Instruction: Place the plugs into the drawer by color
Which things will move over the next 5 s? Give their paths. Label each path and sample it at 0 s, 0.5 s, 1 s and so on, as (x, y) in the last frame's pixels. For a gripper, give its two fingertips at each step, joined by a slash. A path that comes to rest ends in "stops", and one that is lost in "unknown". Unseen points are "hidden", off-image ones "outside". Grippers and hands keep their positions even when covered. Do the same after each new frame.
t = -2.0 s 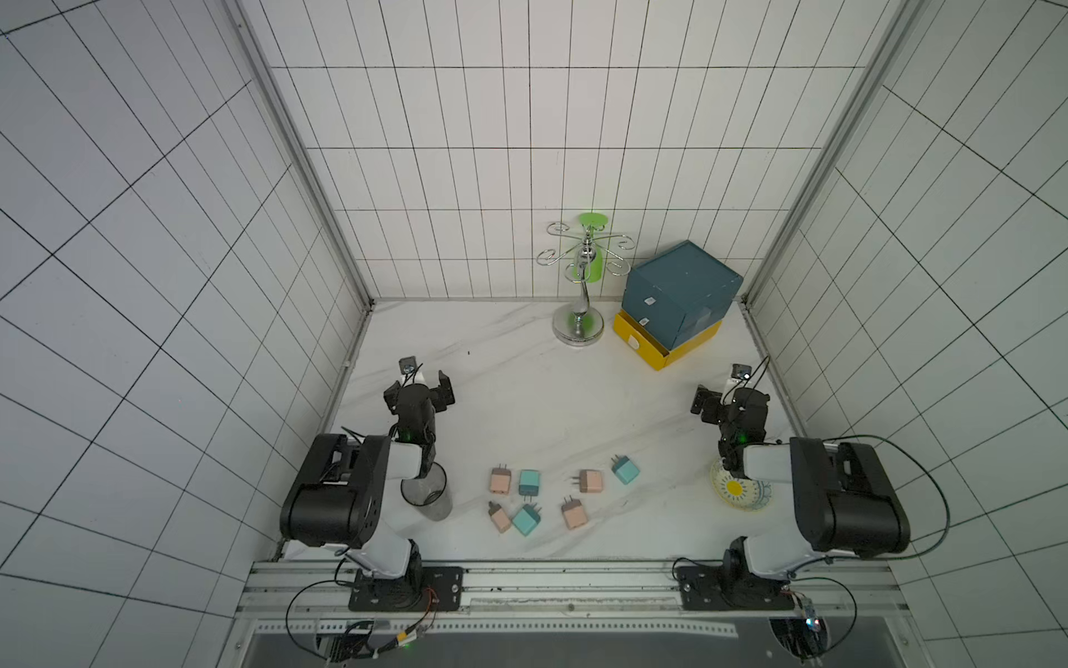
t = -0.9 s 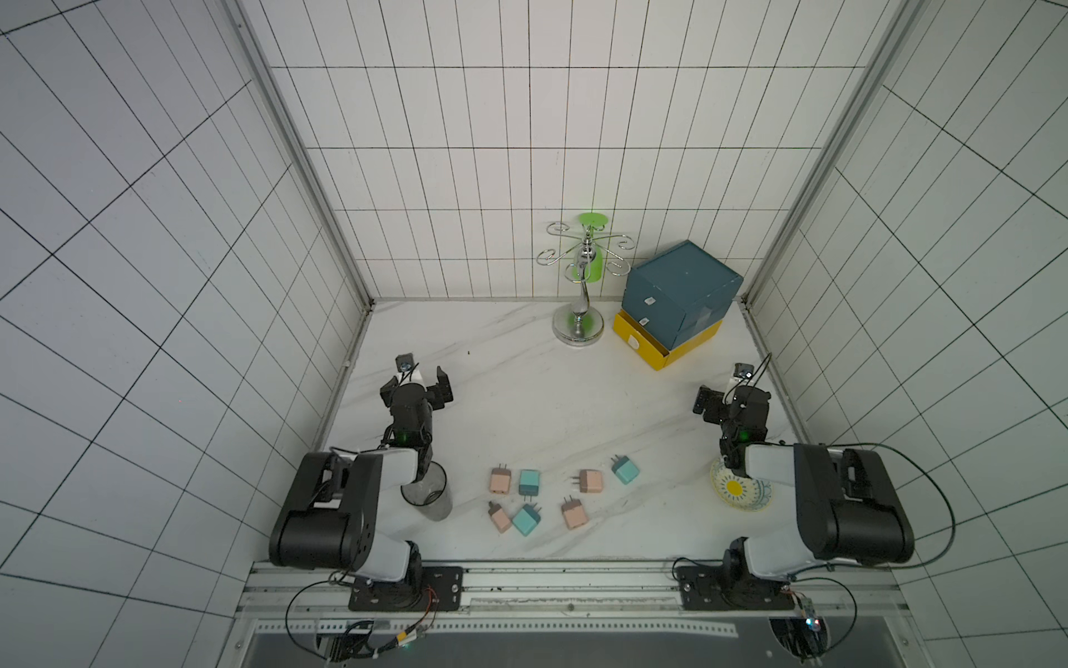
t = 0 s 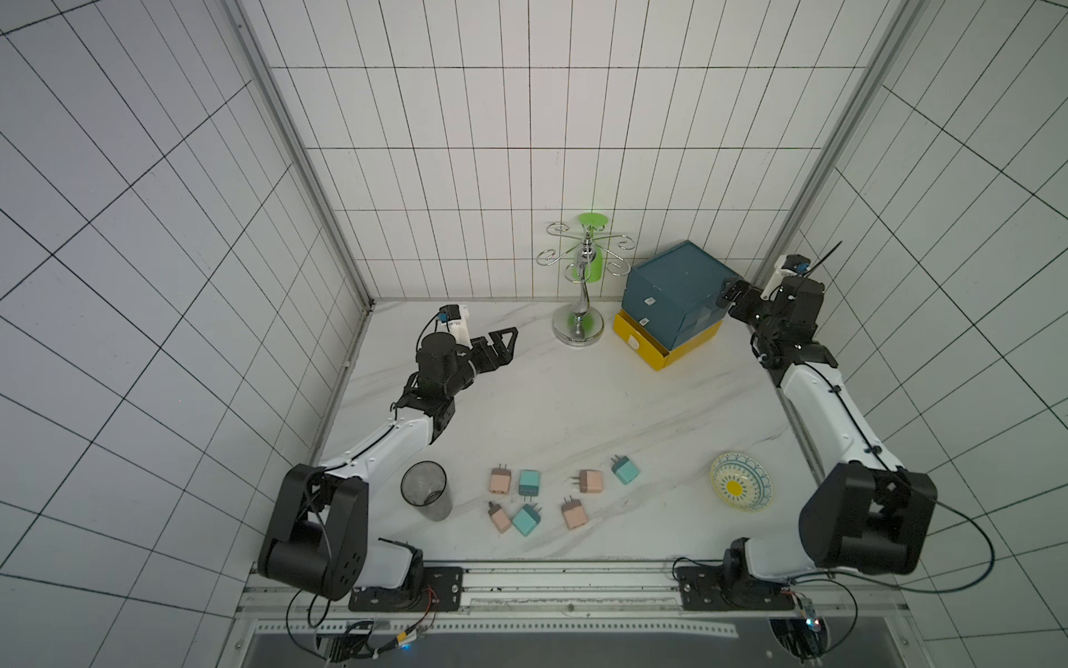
teal and yellow drawer cabinet: (676, 304) (676, 304) (675, 304) (662, 307) (658, 331) (660, 341) (644, 341) (607, 353) (585, 360) (577, 362) (576, 362)
teal drawer: (671, 299) (671, 299) (670, 299) (659, 302) (654, 327) (655, 338) (639, 339) (603, 352) (584, 361) (577, 364) (576, 364)
robot's left gripper: (485, 338)/(514, 330) (507, 336)/(534, 333) (512, 340)/(537, 337) (515, 341)/(540, 338) (533, 337)/(557, 335) (552, 342)/(577, 342) (542, 330)/(569, 327) (536, 331)/(561, 328) (545, 347)/(563, 345) (530, 355)/(546, 351) (508, 374)/(524, 370)
robot's right gripper: (728, 280)/(766, 297) (713, 274)/(745, 293) (705, 282)/(732, 298) (690, 290)/(709, 299) (682, 323)/(707, 331) (686, 333)/(720, 347) (669, 324)/(694, 334) (627, 340)/(650, 343) (610, 345)/(635, 348) (595, 342)/(623, 345) (602, 354)/(633, 356)

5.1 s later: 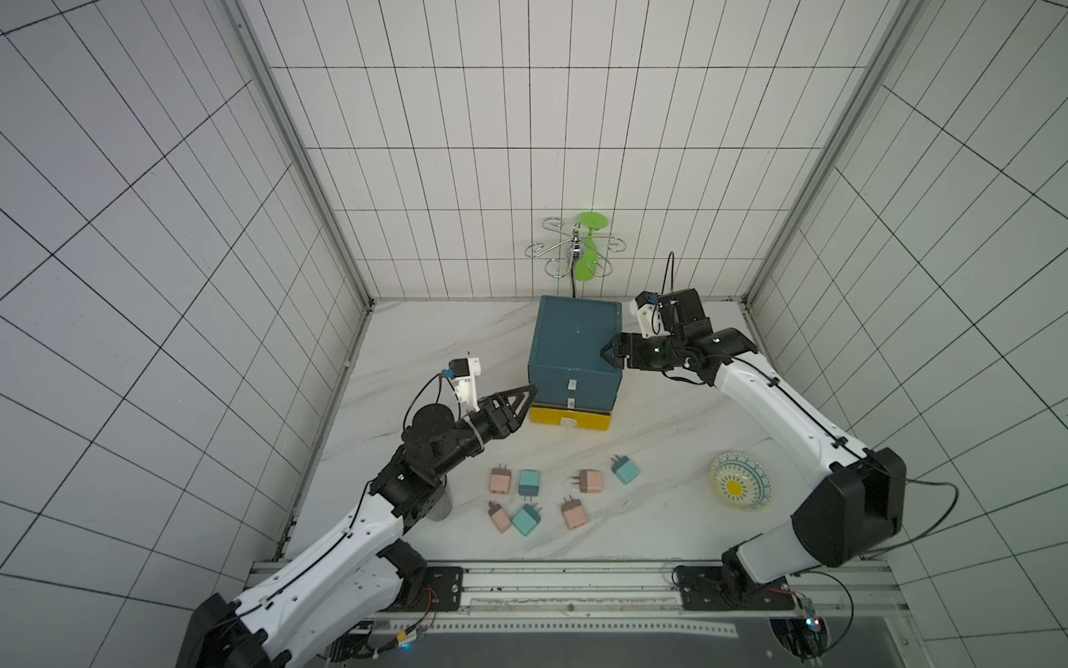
teal drawer: (576, 364) (567, 356) (567, 356) (568, 355) (570, 362) (573, 381) stops
robot's left gripper: (521, 391)/(534, 387) (546, 409)/(559, 402) (553, 385)/(564, 378) (560, 379)/(566, 374) (568, 381)/(569, 381) (574, 416)/(574, 415) (571, 436)/(580, 432) (542, 437)/(559, 433) (520, 449)/(545, 455) (532, 430)/(557, 446) (518, 426)/(544, 443)
robot's right gripper: (601, 354)/(630, 356) (590, 341)/(613, 343) (590, 341)/(613, 342) (591, 341)/(612, 341) (592, 339)/(613, 340) (594, 338)/(615, 341) (595, 338)/(621, 342) (625, 339)/(656, 345) (627, 462)/(661, 461) (610, 475)/(640, 470) (614, 470)/(635, 466)

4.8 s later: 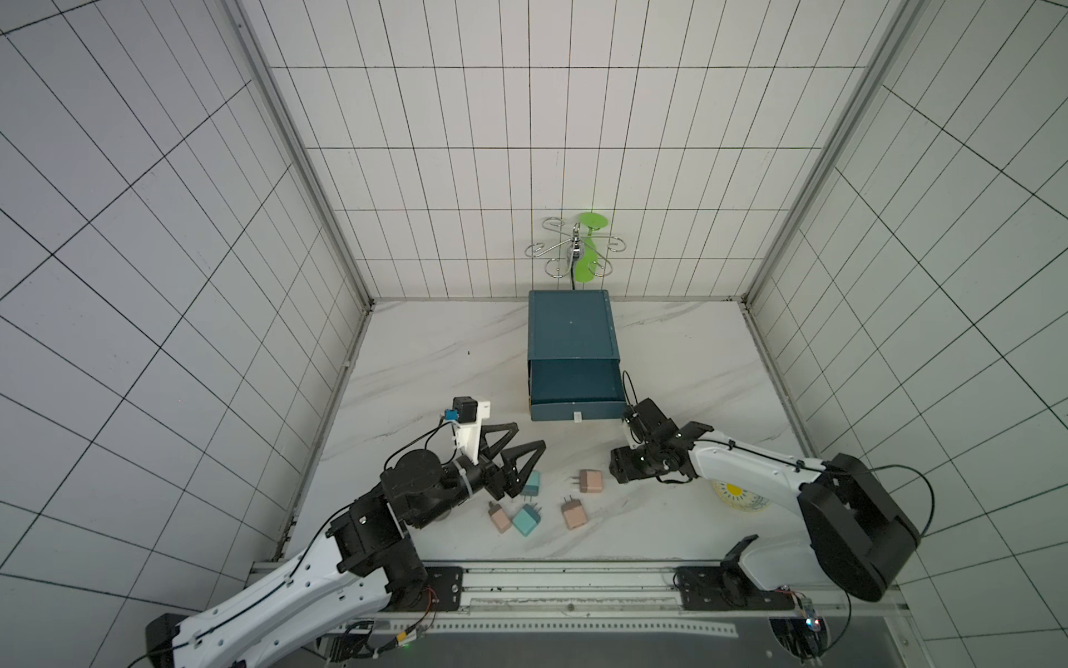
teal plug: hidden hidden hidden (644, 394) (589, 374) hidden hidden hidden hidden hidden (595, 384)
robot's left gripper: (518, 426)/(544, 443) (514, 425)/(542, 440) (516, 427)/(545, 441) (535, 435)/(560, 455) (538, 432)/(569, 446) (526, 428)/(561, 438) (511, 423)/(547, 427) (509, 423)/(545, 426) (509, 423)/(546, 427) (505, 422)/(543, 424) (492, 417)/(529, 415)
robot's right gripper: (610, 471)/(635, 466) (616, 471)/(641, 467) (629, 468)/(647, 466) (635, 396)/(652, 392) (581, 380)/(598, 375) (582, 372)/(600, 366) (585, 372)/(603, 366) (589, 384)/(606, 378) (586, 386)/(604, 379) (585, 380)/(611, 371) (638, 373)/(662, 370)

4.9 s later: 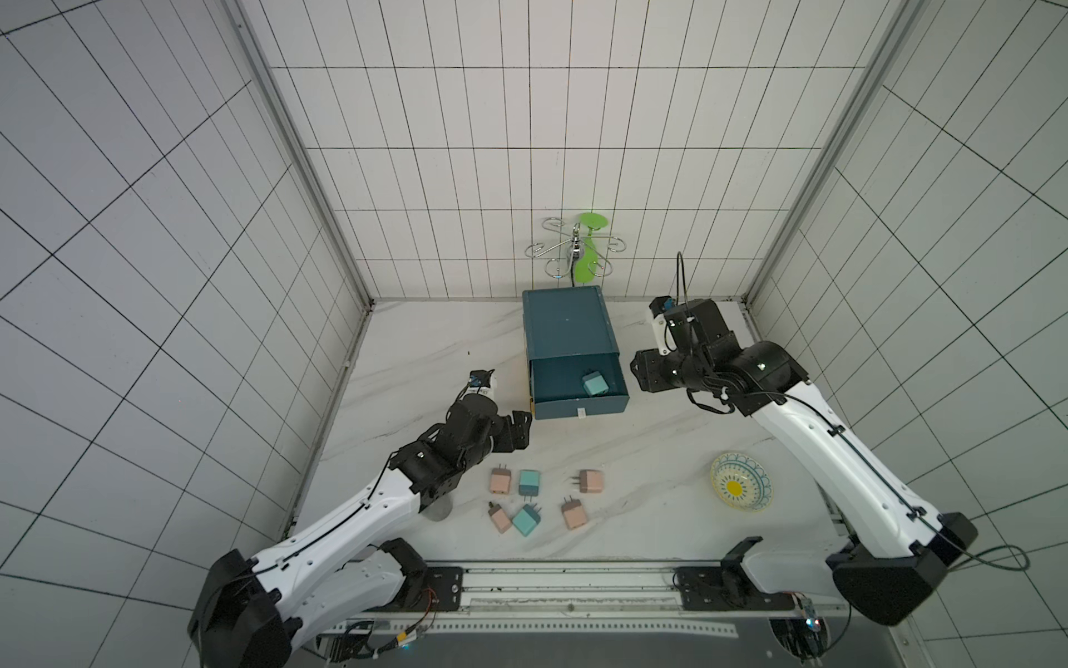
teal plug: (526, 519) (526, 519) (526, 519) (526, 519) hidden hidden hidden (566, 419) hidden hidden hidden
robot's left gripper: (494, 418)/(530, 417) (492, 420)/(526, 418) (505, 450)/(531, 449) (512, 491)/(538, 494) (515, 506)/(543, 517) (524, 511)/(540, 519) (556, 474)/(574, 482) (548, 375)/(567, 377) (537, 380)/(555, 382) (539, 387)/(557, 389) (541, 387)/(562, 390)
robot's right gripper: (631, 367)/(656, 363) (625, 382)/(644, 380) (602, 392)/(618, 389) (623, 388)/(642, 385) (651, 446)/(671, 442) (636, 454)/(654, 451) (627, 457)/(641, 451) (628, 473)/(643, 470) stops

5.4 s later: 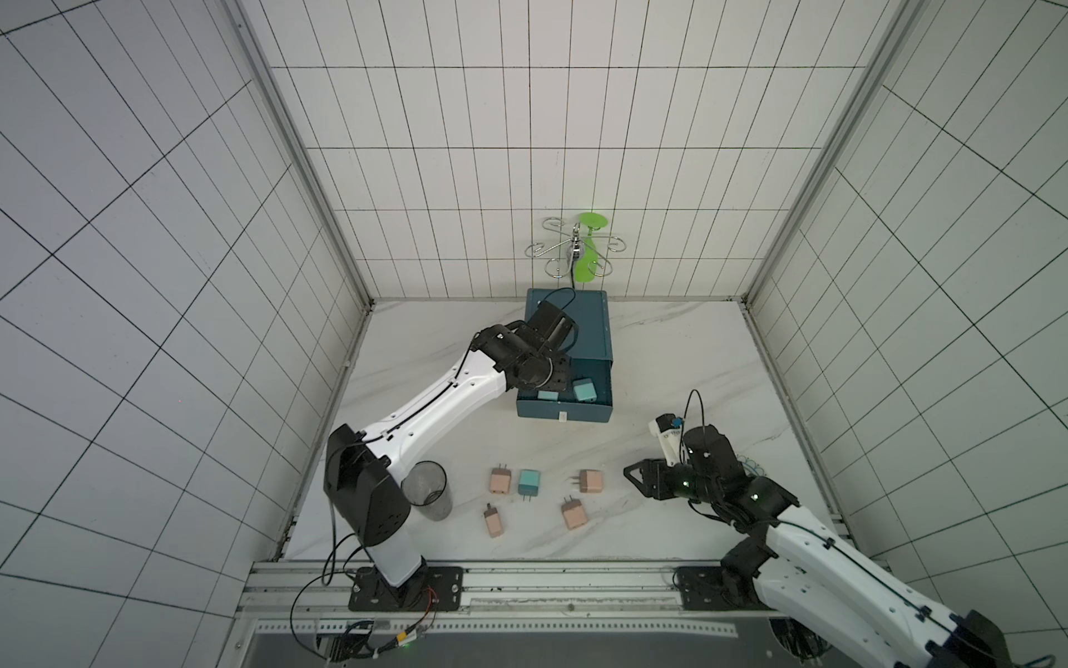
teal plug: (529, 483) hidden hidden hidden hidden hidden (576, 406) hidden (567, 387) stops
robot's left gripper: (540, 376)/(567, 379) (497, 434)/(524, 438) (521, 474)/(549, 478) (523, 473)/(548, 477) (526, 477)/(543, 480) (541, 473)/(560, 477) (566, 398)/(587, 402) (555, 373)/(575, 376) stops

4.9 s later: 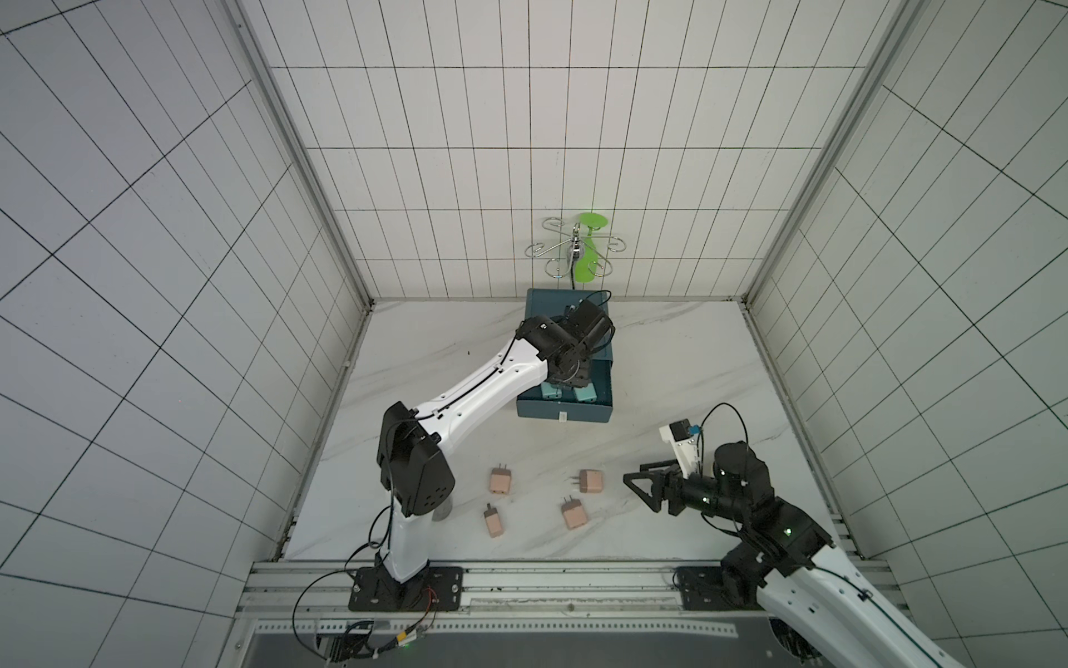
teal drawer: (564, 387) (564, 387) (564, 387) (564, 387) (564, 387) (566, 374) (566, 354) stops
robot's left gripper: (556, 370)/(574, 374) (553, 371)/(578, 376) (553, 359)/(581, 362) (513, 324)/(533, 319) (527, 329)/(533, 327) (527, 329)/(533, 328) (527, 329)/(533, 328) (513, 347)/(532, 342) (529, 396)/(542, 388) (548, 406)/(557, 397) (559, 408)/(566, 399)
robot's right gripper: (623, 480)/(639, 471) (622, 479)/(639, 471) (621, 480)/(639, 473) (605, 455)/(622, 449) (576, 430)/(589, 426) (562, 406)/(575, 401) (556, 378)/(572, 371) (550, 379)/(568, 370) (597, 349)/(621, 343) (609, 342)/(629, 342) (599, 346)/(617, 346)

